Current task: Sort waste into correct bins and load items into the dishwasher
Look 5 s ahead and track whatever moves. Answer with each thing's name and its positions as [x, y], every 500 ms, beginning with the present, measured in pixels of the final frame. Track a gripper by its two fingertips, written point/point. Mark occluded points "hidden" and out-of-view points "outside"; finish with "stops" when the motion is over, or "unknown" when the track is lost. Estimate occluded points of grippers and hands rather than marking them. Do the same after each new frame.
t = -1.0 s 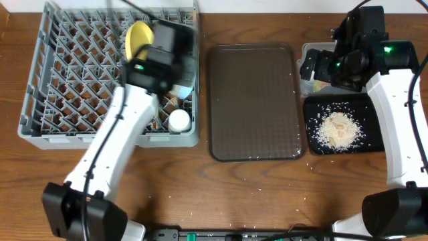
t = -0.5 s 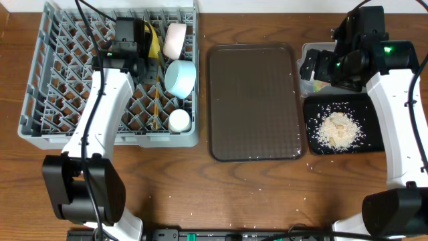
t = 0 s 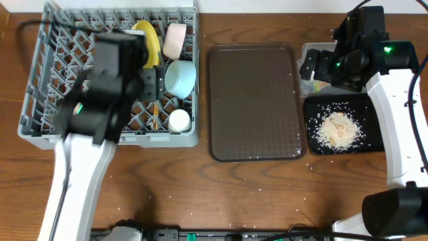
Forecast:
robot's left gripper: [119, 71]/[154, 74] [102, 100]/[143, 102] [81, 112]/[121, 106] [95, 137]/[128, 130] [103, 143]/[135, 136] stops
robot's right gripper: [301, 70]/[335, 79] [301, 70]/[335, 79] [301, 70]/[335, 79] [301, 70]/[335, 79] [301, 70]/[335, 79] [301, 70]/[335, 79] [301, 70]/[335, 79] [303, 55]/[340, 57] [310, 116]/[350, 109] [309, 137]/[347, 133] [309, 138]/[346, 135]

